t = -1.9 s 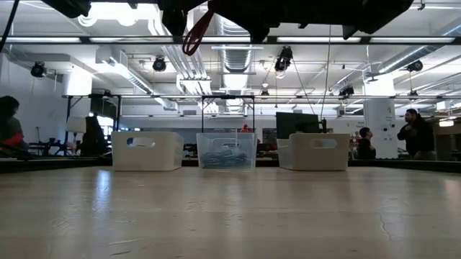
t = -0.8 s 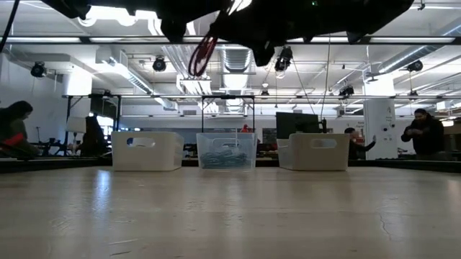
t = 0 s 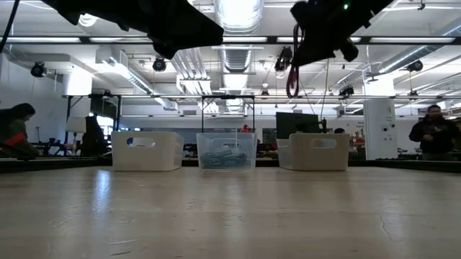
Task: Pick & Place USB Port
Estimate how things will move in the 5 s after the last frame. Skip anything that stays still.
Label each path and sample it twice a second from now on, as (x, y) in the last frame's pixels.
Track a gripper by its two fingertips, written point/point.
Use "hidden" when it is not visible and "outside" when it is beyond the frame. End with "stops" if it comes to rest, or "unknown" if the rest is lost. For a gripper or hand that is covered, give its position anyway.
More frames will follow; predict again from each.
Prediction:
red and black coiled USB cable: (295, 62) (306, 121) (311, 141) hidden hidden hidden hidden hidden hidden hidden hidden
robot's left gripper: (220, 39)/(221, 33) (220, 39)/(222, 32) (220, 39)/(222, 32) (220, 40)/(222, 32) (220, 40)/(222, 32) (212, 60)/(213, 52) (117, 110)/(122, 104) outside outside outside outside
robot's right gripper: (293, 65)/(293, 65) (306, 117)/(306, 117) (308, 145)/(309, 145) (307, 145)/(310, 146) (292, 133)/(296, 134) (258, 89)/(261, 91) (270, 97)/(271, 99) (274, 107)/(275, 109) (263, 97)/(264, 99) (255, 89)/(256, 91) (255, 88)/(256, 91)

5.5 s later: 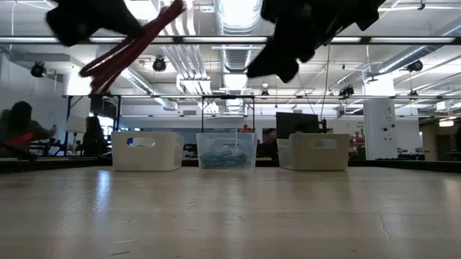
red bundled USB cable: (130, 49) (184, 22) (202, 17) (205, 20) (208, 22) (210, 33) (241, 48) (290, 66) (310, 109) (305, 126) hidden
robot's left gripper: (138, 35)/(138, 34) (197, 1)/(197, 0) outside outside (212, 0)/(212, 0) (210, 9)/(210, 9) (204, 28)/(207, 20) (203, 30)/(206, 23) (202, 32)/(205, 25) stops
robot's right gripper: (250, 73)/(249, 76) (236, 17)/(232, 26) (220, 1)/(216, 13) outside/(213, 2) outside (215, 6)/(215, 7) (224, 28)/(224, 29) (285, 61)/(286, 61) (305, 102)/(305, 102) (301, 120)/(301, 120) (303, 144)/(303, 144)

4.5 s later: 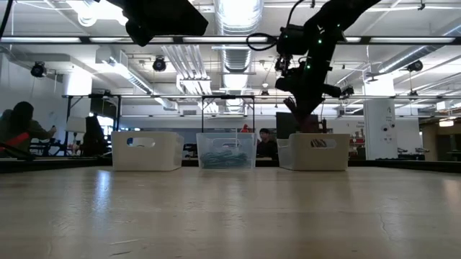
robot's left gripper: (202, 32)/(205, 25) (201, 34)/(204, 27) (200, 38)/(203, 32) (200, 38)/(202, 32) (199, 34)/(201, 27) outside (150, 4)/outside (143, 24)/(142, 18) (124, 28)/(122, 22) (114, 37)/(112, 31) (115, 45)/(113, 40)
robot's right gripper: (301, 120)/(301, 120) (303, 144)/(303, 144) (304, 151)/(305, 151) (300, 151)/(305, 150) (287, 115)/(291, 115) (315, 42)/(312, 46) (353, 2)/(347, 7) (377, 17)/(371, 20) (390, 25)/(384, 28) (399, 22)/(393, 26) (398, 32)/(393, 36)

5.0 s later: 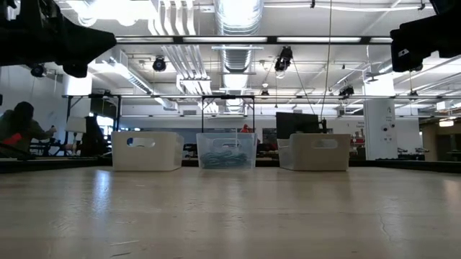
robot's right gripper: (398, 32)/(393, 36) (396, 51)/(390, 55) (388, 59)/(383, 61) (387, 64)/(382, 66) stops

